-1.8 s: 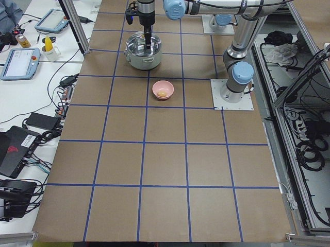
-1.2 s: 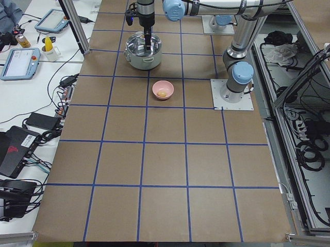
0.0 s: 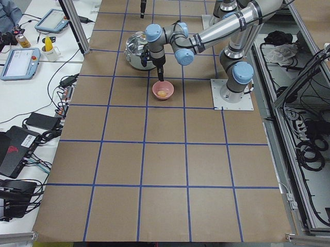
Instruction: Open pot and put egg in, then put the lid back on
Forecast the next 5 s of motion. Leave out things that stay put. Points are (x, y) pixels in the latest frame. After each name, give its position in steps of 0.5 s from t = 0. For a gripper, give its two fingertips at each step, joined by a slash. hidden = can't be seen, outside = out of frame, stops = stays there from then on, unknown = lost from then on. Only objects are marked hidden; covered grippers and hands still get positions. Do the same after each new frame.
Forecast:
glass pot lid: (143, 43) (143, 43) (143, 43) (143, 43) (143, 43) (143, 43) (143, 43) (144, 37) (146, 26) (145, 15) (145, 3)
robot's left gripper: (164, 85)/(163, 74) (166, 93)/(165, 82) (166, 94)/(165, 83) (165, 95)/(164, 84) (164, 96)/(163, 85) (163, 96)/(162, 85) stops
robot's right gripper: (141, 20)/(142, 16) (142, 27)/(141, 22) (142, 34)/(140, 28) (145, 38)/(141, 33) (147, 41)/(143, 35) (148, 41)/(144, 36) (147, 40)/(143, 36) (148, 35)/(145, 32) (150, 21)/(146, 17) (149, 4)/outside outside

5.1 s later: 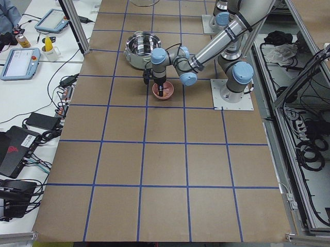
brown egg: (161, 94) (162, 93) (162, 93) (162, 92) (163, 91) (161, 75) (158, 60) (153, 54) (149, 49) stops
robot's left gripper: (161, 96)/(161, 87) (162, 96)/(161, 88) (162, 96)/(161, 89) (162, 95)/(161, 90) (162, 94)/(162, 89) (164, 86)/(164, 81) (157, 63)/(156, 58) (149, 50)/(148, 45) (147, 48)/(145, 43) (146, 49)/(144, 44) (146, 45)/(143, 36)

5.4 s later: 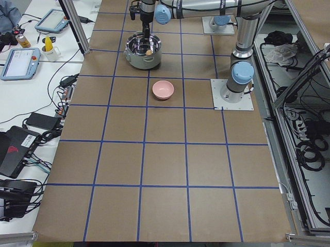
glass pot lid: hidden hidden hidden (137, 26) (141, 35) (143, 41) stops
robot's left gripper: (146, 42)/(144, 33) (145, 49)/(145, 40) (143, 59)/(144, 49) (147, 55)/(146, 44) (153, 45)/(152, 35) (155, 40)/(154, 31) (158, 40)/(157, 30) stops
robot's right gripper: outside outside (143, 6)/(141, 2) (141, 22)/(139, 18) (144, 30)/(141, 27) (147, 36)/(144, 33) stops

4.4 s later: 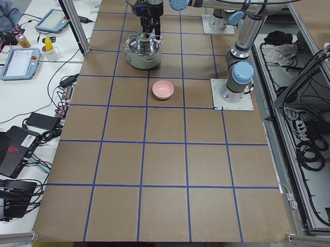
robot's right gripper: (148, 38)/(145, 34) (147, 37)/(144, 34) (148, 38)/(144, 35) (147, 39)/(144, 36) (147, 39)/(143, 36) (147, 39)/(144, 36) (147, 39)/(143, 36) (148, 35)/(143, 31) (149, 16)/(145, 9) outside outside

